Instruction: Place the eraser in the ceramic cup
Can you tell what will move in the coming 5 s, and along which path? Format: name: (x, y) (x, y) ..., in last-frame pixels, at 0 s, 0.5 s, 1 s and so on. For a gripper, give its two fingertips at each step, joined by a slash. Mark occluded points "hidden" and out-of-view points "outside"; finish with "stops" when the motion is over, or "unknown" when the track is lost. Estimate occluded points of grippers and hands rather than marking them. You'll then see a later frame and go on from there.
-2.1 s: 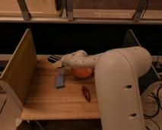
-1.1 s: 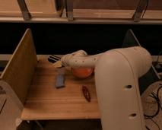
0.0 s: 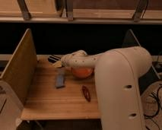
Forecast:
black eraser with white stripes: (57, 61) (57, 61) (57, 61) (57, 61) (57, 61) (57, 61) (57, 61) (59, 59) (61, 56) (60, 49) (59, 42)
robot's right gripper: (54, 66)/(65, 57) (50, 65)/(60, 53) (49, 66)/(57, 53) (50, 68)/(58, 55) (51, 68)/(59, 55) (50, 66)/(58, 54) (52, 63)/(56, 57) (55, 62)/(55, 61) (59, 55)/(59, 54) (59, 46)/(60, 46) (57, 36)/(58, 36)

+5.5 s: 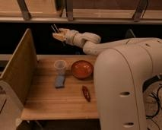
black eraser with white stripes: (58, 36) (59, 43) (58, 51) (57, 54) (56, 55) (56, 56) (56, 57) (56, 57) stops
robot's right gripper: (58, 33)/(58, 32) (58, 42)/(58, 41) (57, 48)/(58, 48) (55, 52)/(56, 52) (55, 52)/(55, 52) (53, 54)/(54, 54) (55, 53)/(56, 53) (55, 54)/(56, 54) (54, 55)/(56, 55) (52, 57)/(57, 53) (51, 58)/(60, 52)

